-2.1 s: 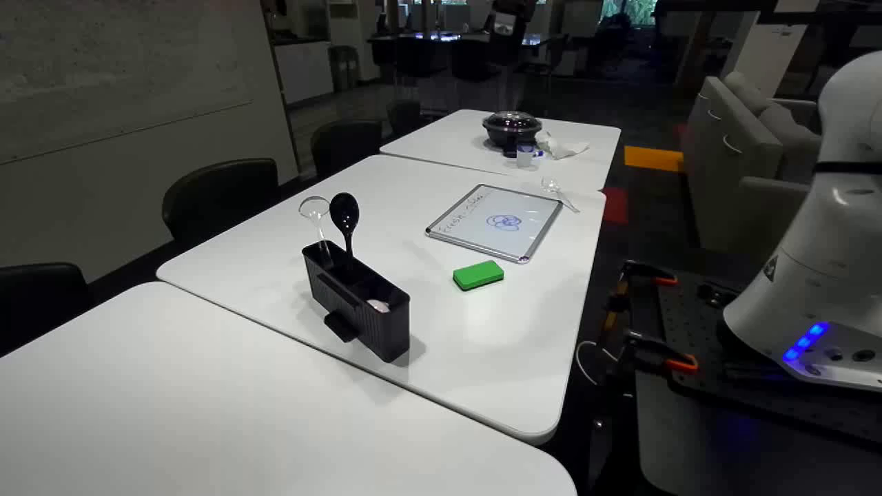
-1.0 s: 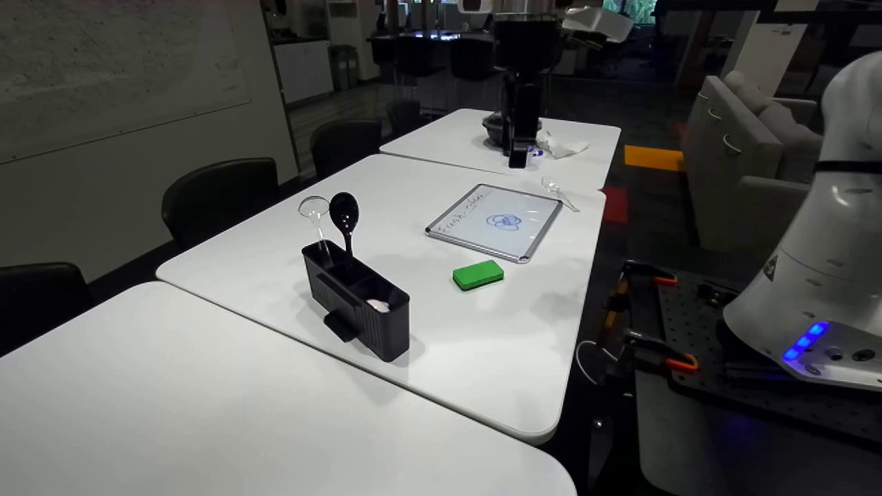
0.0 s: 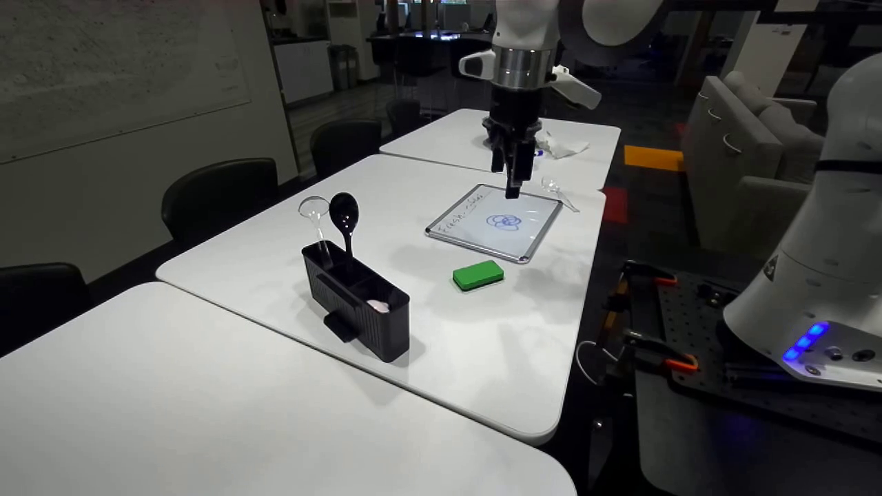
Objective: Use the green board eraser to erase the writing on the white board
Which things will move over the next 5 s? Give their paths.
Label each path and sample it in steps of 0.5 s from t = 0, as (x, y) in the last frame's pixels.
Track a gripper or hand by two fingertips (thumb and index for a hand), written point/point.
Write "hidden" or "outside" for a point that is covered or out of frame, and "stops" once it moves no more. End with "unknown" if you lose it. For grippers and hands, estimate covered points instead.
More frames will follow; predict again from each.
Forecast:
gripper: (496, 172)/(510, 196) (476, 212)/(496, 236) (476, 219)/(497, 242) (481, 224)/(503, 247) (482, 231)/(502, 254) (479, 242)/(499, 264) (476, 252)/(496, 275) (473, 256)/(492, 280) (466, 259)/(485, 284) stops

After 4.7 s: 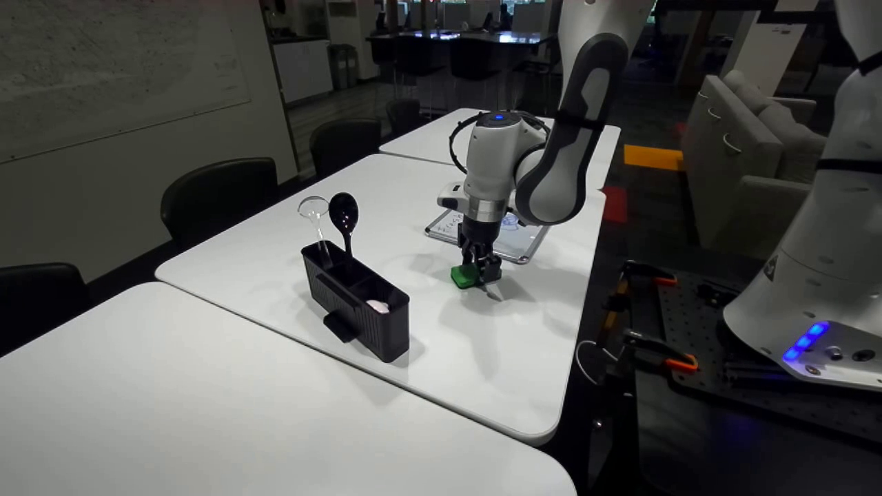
green board eraser: (475, 274) (475, 274) (475, 274) (474, 272) (473, 261) (486, 240) (504, 222) (505, 224) (497, 227) (500, 225) (508, 221)
human hand: outside outside outside outside outside outside (824, 56)/(806, 66) (809, 71)/(792, 84) (797, 83)/(783, 96) (797, 87)/(783, 99) (802, 86)/(789, 100)
gripper: (466, 268)/(479, 285) (463, 259)/(481, 285) (464, 259)/(481, 283) (466, 264)/(476, 280) (465, 262)/(475, 277) (476, 230)/(482, 245) (502, 215)/(504, 228) (504, 217)/(503, 229) (495, 222)/(493, 233) (495, 220)/(491, 229) (503, 217)/(498, 225)

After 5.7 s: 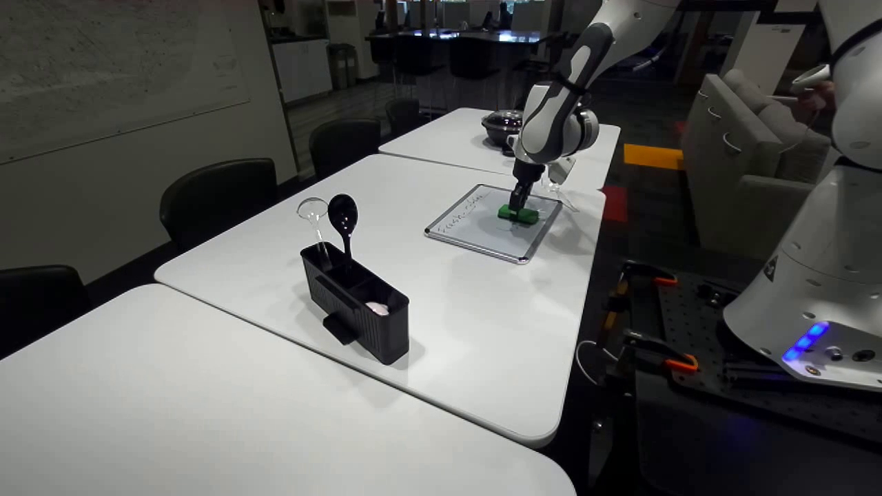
green board eraser: (518, 215) (510, 221) (501, 228) (495, 234) (512, 229) (513, 226) (498, 228) (487, 240) (480, 262) (477, 284) (477, 284)
gripper: (519, 210)/(514, 219) (510, 213)/(505, 222) (490, 226)/(486, 236) (494, 229)/(491, 239) (513, 224)/(508, 235) (518, 221)/(513, 233) (493, 216)/(494, 231) (482, 236)/(489, 252) (469, 252)/(480, 269) (462, 260)/(480, 288) (454, 244)/(471, 274)

